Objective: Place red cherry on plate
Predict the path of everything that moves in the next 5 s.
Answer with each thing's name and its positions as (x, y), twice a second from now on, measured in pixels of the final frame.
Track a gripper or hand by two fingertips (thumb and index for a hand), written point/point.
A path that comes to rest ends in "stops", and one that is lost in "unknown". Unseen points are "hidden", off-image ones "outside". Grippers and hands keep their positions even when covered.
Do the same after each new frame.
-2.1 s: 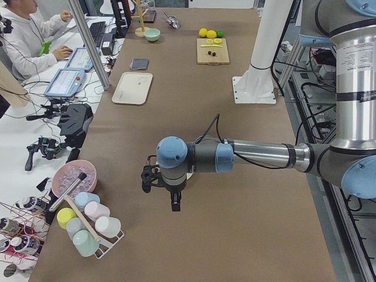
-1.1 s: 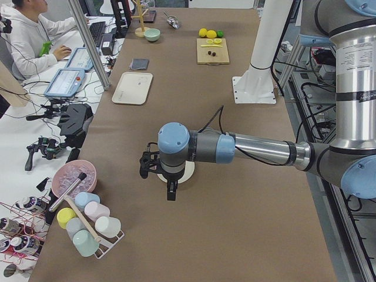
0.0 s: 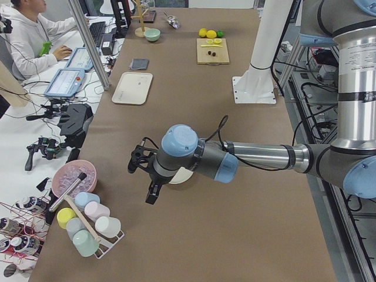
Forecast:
cream round plate: (175, 167) (175, 167) (175, 167) (175, 167) (175, 165) (174, 160) (174, 155) (172, 136) (171, 105) (173, 89) (176, 88)
hand on the right: (86, 22)/(89, 21) (86, 22)/(89, 21) (87, 23)/(90, 22) (88, 24)/(91, 23) (89, 25)/(93, 24) (91, 26)/(96, 25) (93, 27)/(100, 26) (94, 28)/(101, 27) (93, 28)/(99, 26) (90, 29)/(94, 28) (89, 30)/(93, 29)
robot's left gripper: (149, 199)/(156, 177) (152, 200)/(160, 179) (159, 199)/(165, 179) (164, 191)/(168, 174) (170, 186)/(172, 176) (172, 185)/(173, 181) (172, 181)/(172, 180) (168, 152)/(168, 152) (170, 118)/(170, 117) (177, 99)/(177, 99) (182, 95)/(182, 94)
robot's right gripper: outside (183, 6)/(182, 3) (182, 23)/(181, 19) (182, 26)/(181, 22) (182, 26)/(181, 22) (182, 26)/(181, 22) (182, 26)/(181, 22) (182, 26)/(181, 22) (181, 26)/(182, 22) (184, 31)/(184, 26) (190, 37)/(190, 31)

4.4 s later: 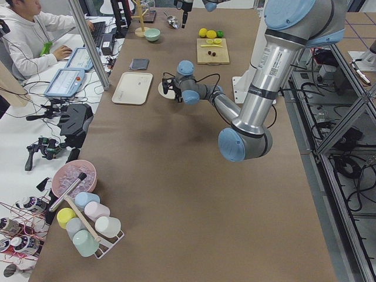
cream round plate: (173, 89) (175, 88) (178, 88) stops
dark red cherry: (209, 53) (209, 53) (209, 53) (209, 53) (209, 53) (209, 53) (209, 53) (209, 53) (204, 57) (198, 61) (192, 65)
dark red cherry: (214, 54) (214, 54) (214, 54) (214, 54) (214, 54) (214, 54) (214, 54) (214, 54) (209, 58) (203, 63) (197, 68)
hand on the left: (68, 49)/(73, 51) (68, 49)/(73, 51) (68, 49)/(73, 51) (68, 49)/(73, 51) (68, 49)/(73, 51) (68, 49)/(73, 51) (68, 49)/(73, 51) (68, 49)/(73, 51) (60, 52)/(65, 55) (52, 56)/(55, 60) (43, 59)/(46, 65)
hand on the right: (90, 29)/(94, 28) (89, 30)/(93, 29) (89, 30)/(92, 30) (89, 31)/(92, 31) (89, 31)/(92, 31) outside outside outside outside outside (62, 32)/(67, 31)
robot's left gripper: (176, 101)/(176, 100) (182, 95)/(181, 95) (180, 94)/(180, 89) (168, 103)/(169, 90) (157, 130)/(161, 115) (155, 141)/(160, 125) (155, 143)/(160, 127) (156, 143)/(161, 128) (156, 144)/(161, 128) (155, 148)/(160, 132) (146, 183)/(155, 164)
robot's right gripper: (183, 30)/(184, 26) (190, 36)/(190, 31) (194, 41)/(194, 35) (200, 47)/(201, 40) (208, 53)/(208, 47) (210, 56)/(209, 51) (209, 57)/(209, 52) (209, 56)/(209, 54) (207, 53)/(207, 52) (200, 57)/(201, 55) (192, 67)/(192, 65)

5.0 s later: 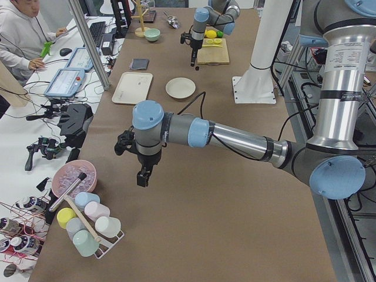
dark red cherry: (192, 65) (184, 75) (178, 82) (178, 85) (179, 87) stops
dark red cherry: (197, 68) (188, 78) (182, 86) (183, 87) stops
hand on the left: (43, 59)/(46, 65) (43, 60)/(45, 64) (43, 61)/(45, 63) outside outside outside outside outside outside outside (48, 41)/(51, 43)
hand on the right: (62, 32)/(67, 31) (62, 33)/(66, 31) (60, 34)/(65, 32) (58, 36)/(62, 36) (55, 39)/(60, 40) (54, 41)/(59, 42) (54, 41)/(59, 42) (54, 41)/(59, 42) (54, 41)/(59, 42) (53, 41)/(58, 42) (51, 42)/(54, 43)
robot's left gripper: (146, 183)/(155, 164) (159, 219)/(166, 194) (166, 225)/(172, 199) (171, 228)/(177, 202) (186, 239)/(189, 213) (185, 216)/(182, 193) (183, 202)/(180, 180) (182, 200)/(180, 178) stops
robot's right gripper: (192, 67)/(192, 65) (181, 78)/(182, 75) (177, 85)/(178, 82) (175, 76)/(177, 68) (172, 42)/(171, 35) (178, 10)/(176, 4) (194, 4)/outside (196, 6)/(195, 1) stops

